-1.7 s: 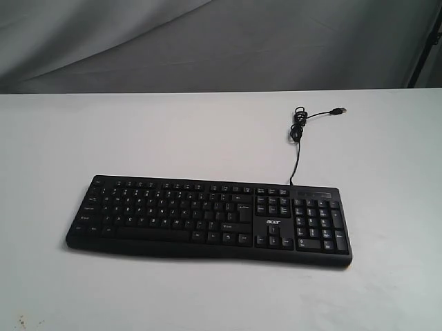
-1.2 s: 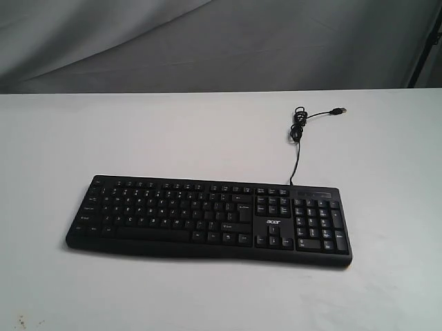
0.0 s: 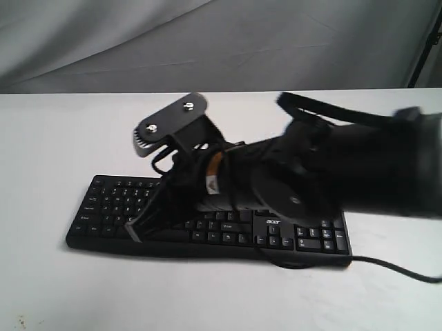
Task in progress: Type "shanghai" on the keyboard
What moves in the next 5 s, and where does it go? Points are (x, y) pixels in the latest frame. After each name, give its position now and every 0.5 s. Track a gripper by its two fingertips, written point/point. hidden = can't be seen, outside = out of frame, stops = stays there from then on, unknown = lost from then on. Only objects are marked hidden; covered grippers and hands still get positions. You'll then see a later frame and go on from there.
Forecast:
robot's right gripper: (158, 189)/(158, 189) (105, 177)/(105, 177) (109, 196)/(109, 196) (110, 199)/(110, 199) (109, 204)/(109, 204) (108, 205)/(108, 205) (110, 208)/(110, 208) (107, 199)/(107, 199) (149, 194)/(149, 194) (152, 201)/(152, 201) (159, 206)/(159, 206)

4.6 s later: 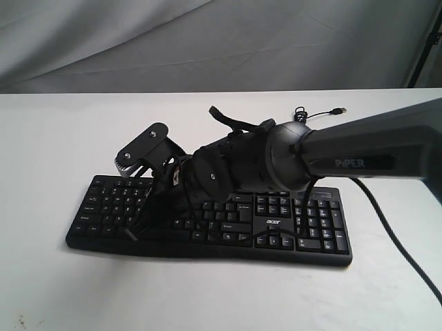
robot's right gripper: (152, 201)/(152, 201) (158, 206)/(158, 206) (159, 207)/(159, 207) (143, 198)/(143, 198) (97, 203)/(97, 203) (97, 203)/(97, 203) (98, 205)/(98, 205) (127, 198)/(127, 198) (164, 214)/(164, 214) (160, 215)/(160, 215) (160, 218)/(160, 218)

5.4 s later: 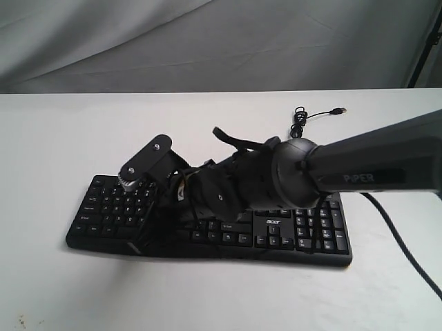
robot's right gripper: (154, 209)/(154, 209) (145, 207)/(145, 207) (147, 209)/(147, 209) (143, 197)/(143, 197) (160, 203)/(160, 203) (159, 203)/(159, 203) (161, 208)/(161, 208) (160, 207)/(160, 207) (98, 188)/(98, 188) (98, 202)/(98, 202) (100, 206)/(100, 206)

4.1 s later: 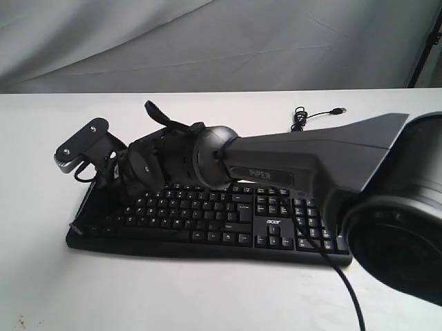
robot's right gripper: (99, 194)/(99, 194) (98, 203)/(98, 203) (100, 206)/(100, 206) (115, 183)/(115, 183) (178, 193)/(178, 193) (181, 199)/(181, 199) (187, 171)/(187, 171) (221, 165)/(221, 165) (223, 164)/(223, 164) (280, 151)/(280, 151) outside

